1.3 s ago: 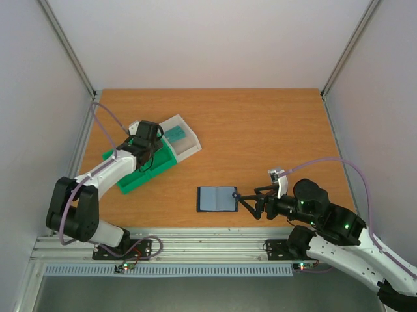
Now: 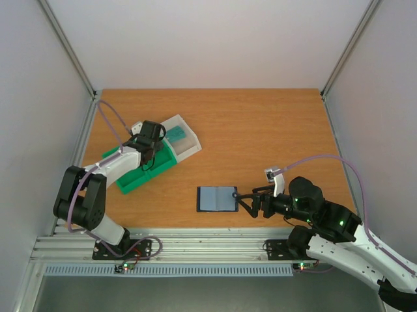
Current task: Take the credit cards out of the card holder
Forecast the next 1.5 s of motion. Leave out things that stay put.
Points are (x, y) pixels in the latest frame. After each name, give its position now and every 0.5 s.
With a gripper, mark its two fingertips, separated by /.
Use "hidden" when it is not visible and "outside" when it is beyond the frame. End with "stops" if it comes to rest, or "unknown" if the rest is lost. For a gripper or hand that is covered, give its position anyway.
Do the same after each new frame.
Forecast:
robot's left gripper: (147, 145)/(150, 143) (142, 144)/(153, 139) (158, 163)/(170, 159) (161, 172)/(180, 172)
robot's right gripper: (237, 203)/(252, 186) (235, 203)/(251, 187) (231, 202)/(249, 189) (241, 194)/(263, 184)

